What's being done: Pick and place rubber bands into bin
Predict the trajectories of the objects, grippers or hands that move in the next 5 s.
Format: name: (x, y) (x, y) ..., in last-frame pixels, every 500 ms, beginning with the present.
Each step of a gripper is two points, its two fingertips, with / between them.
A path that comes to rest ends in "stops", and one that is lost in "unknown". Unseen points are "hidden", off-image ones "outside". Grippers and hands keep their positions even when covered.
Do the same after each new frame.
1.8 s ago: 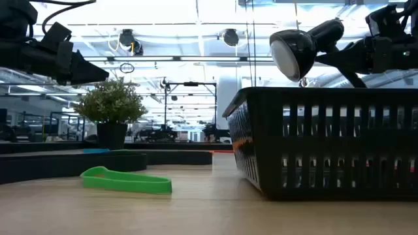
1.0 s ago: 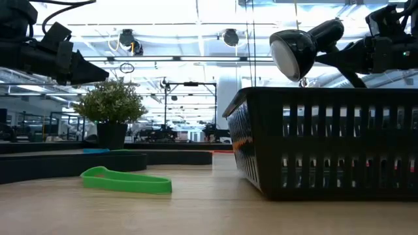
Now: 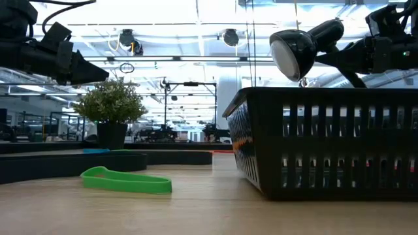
black gooseneck desk lamp: (316, 65) (316, 65) (316, 65) (316, 65) (315, 65) (315, 65) (311, 65) (306, 64) (302, 64) (305, 65) (308, 65)
robot's right gripper: (316, 66)/(315, 66) (316, 66)/(315, 66) (316, 66)/(315, 66) (316, 66)/(315, 66) (316, 66)/(315, 66) (316, 65)/(315, 65) (317, 54)/(315, 58) (324, 46)/(317, 53) (314, 53)/(309, 58) (309, 74)/(309, 76) (314, 80)/(313, 82)

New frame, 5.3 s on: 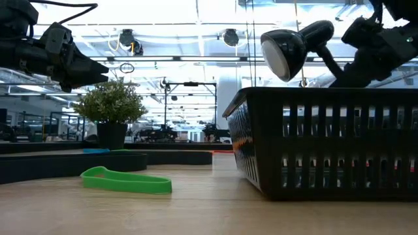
robot's right gripper: (330, 92)/(327, 96) (367, 69)/(360, 80) outside outside (368, 89)/(359, 93) (364, 112)/(355, 114) (341, 110)/(337, 111) (358, 114)/(348, 118) (367, 146)/(359, 145) (362, 148)/(355, 145) (369, 171)/(365, 170)

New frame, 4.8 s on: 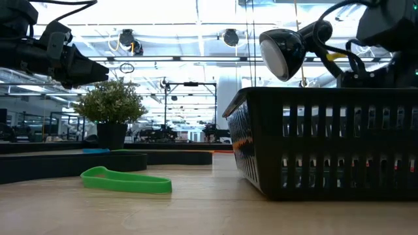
tan rubber band: hidden hidden hidden (341, 40) hidden hidden hidden (338, 81) (348, 138) (353, 150) (355, 159)
robot's right gripper: (368, 167)/(363, 165) (367, 171)/(367, 171) (379, 153)/(379, 153) (328, 45)/(328, 46) outside outside outside (331, 33)/(331, 33) (343, 127)/(343, 127) (354, 118)/(348, 123) (365, 83)/(342, 101)

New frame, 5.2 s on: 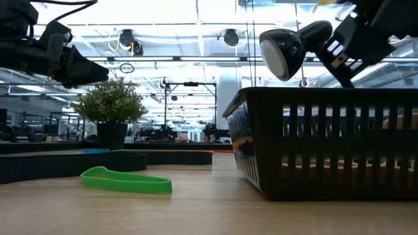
orange rubber band: hidden hidden hidden hidden hidden hidden hidden hidden (284, 12) (293, 12) (326, 40)
robot's right gripper: (366, 40)/(344, 62) (341, 114)/(335, 117) (326, 141)/(321, 139) (326, 159)/(322, 157) (325, 163)/(320, 161) (326, 164)/(323, 162) (334, 173)/(334, 173) (300, 127)/(300, 127) (265, 28)/(265, 28) (270, 11)/(270, 11) (297, 46)/(297, 46)

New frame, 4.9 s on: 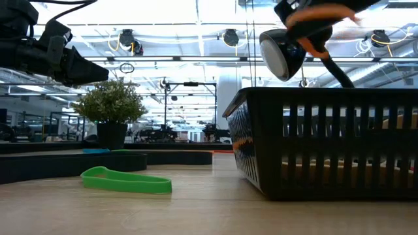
orange rubber band: (320, 27) (349, 90) (362, 127) (362, 133) stops
red rubber band: (362, 164) (362, 164) (362, 164) (362, 164) (362, 164) (362, 164) (362, 164) (362, 164) (362, 164) (362, 164) (357, 154)
robot's right gripper: (290, 42)/(290, 42) (322, 99)/(322, 99) (339, 134)/(338, 134) (351, 129)/(332, 131) (343, 12)/(326, 28) (348, 98)/(341, 99) (363, 152)/(354, 150) (367, 175)/(359, 173) (365, 167)/(357, 167) (379, 187)/(378, 186) (365, 165)/(364, 165)

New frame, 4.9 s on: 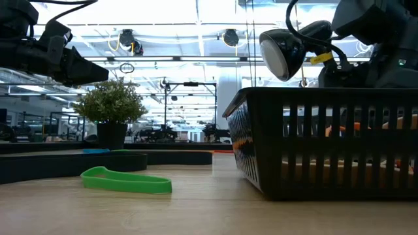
red rubber band: (362, 164) (336, 112) hidden hidden hidden (359, 95) (359, 128) (356, 138) (350, 151) (344, 163) (343, 166)
robot's left gripper: (109, 78)/(109, 74) (109, 79)/(109, 74) (109, 78)/(109, 74) (109, 78)/(109, 74) (109, 78)/(109, 74) (109, 78)/(109, 74) (109, 78)/(109, 74) (109, 78)/(109, 74) (109, 78)/(109, 71) (109, 78)/(108, 69) (106, 28)/(92, 12)
robot's right gripper: (369, 176)/(369, 176) (309, 84)/(309, 84) outside outside outside (303, 39)/(303, 39) (327, 113)/(327, 114) (335, 115)/(324, 119) outside outside/(370, 16) (391, 37)/(370, 51)

